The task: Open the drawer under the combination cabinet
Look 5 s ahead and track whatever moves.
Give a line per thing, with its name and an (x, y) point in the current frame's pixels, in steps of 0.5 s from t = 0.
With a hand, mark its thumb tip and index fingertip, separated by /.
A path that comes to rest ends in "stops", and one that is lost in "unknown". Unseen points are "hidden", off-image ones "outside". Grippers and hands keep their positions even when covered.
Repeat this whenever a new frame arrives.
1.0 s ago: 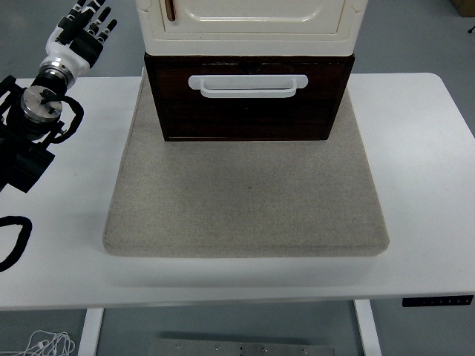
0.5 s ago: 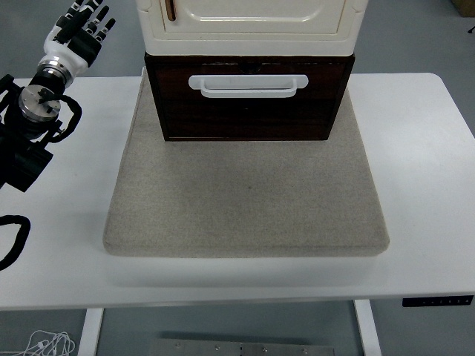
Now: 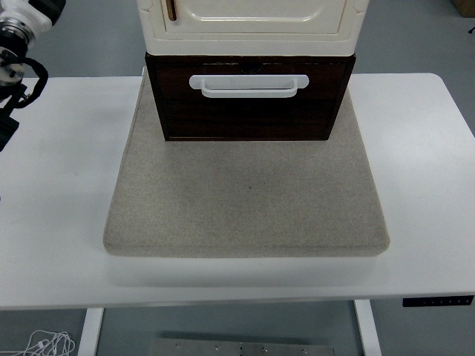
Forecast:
black and white robot hand: outside outside outside outside (272, 76)/(306, 20) (253, 116)/(288, 57) (250, 127)/(276, 73) (248, 128)/(270, 78) (249, 129)/(269, 80) (250, 134)/(270, 86) (251, 139)/(275, 93)

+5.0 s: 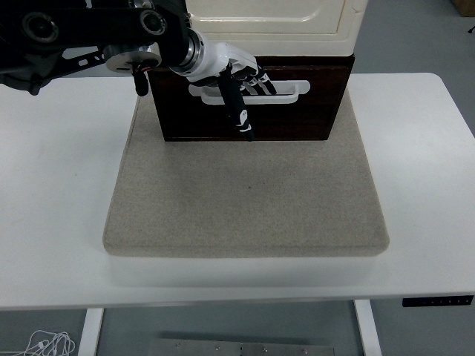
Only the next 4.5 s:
dark wooden drawer with white handle: (249, 86) (250, 92) (251, 97) (252, 101) stops
black and white robot hand: (251, 139)/(275, 93) (252, 147)/(281, 102) (255, 152)/(290, 110) (257, 157)/(296, 114) (280, 141)/(325, 94) (330, 103)/(384, 42) outside outside outside outside

